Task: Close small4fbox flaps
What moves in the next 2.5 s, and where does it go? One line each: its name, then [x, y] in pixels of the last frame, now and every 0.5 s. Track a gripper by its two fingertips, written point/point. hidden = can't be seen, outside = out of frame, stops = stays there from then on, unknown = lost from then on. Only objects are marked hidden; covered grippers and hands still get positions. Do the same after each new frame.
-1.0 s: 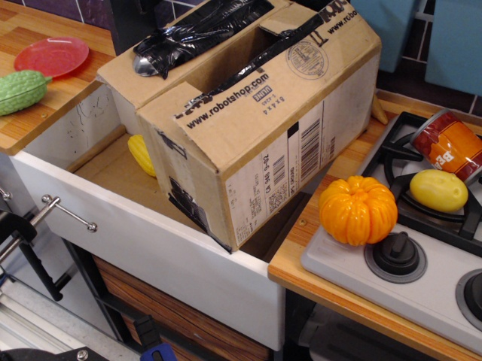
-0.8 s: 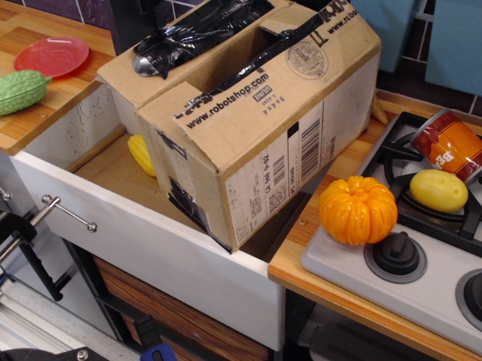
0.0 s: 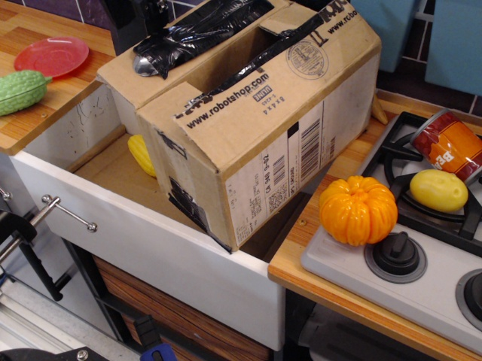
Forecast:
cardboard box: [249, 111] [249, 112] [252, 113] [258, 120] stops
black robot gripper: [129, 62]/[166, 60] [129, 58]/[166, 58] [131, 55]/[175, 56] [136, 66]/[179, 78] [136, 78]/[179, 89] [145, 86]/[188, 102]

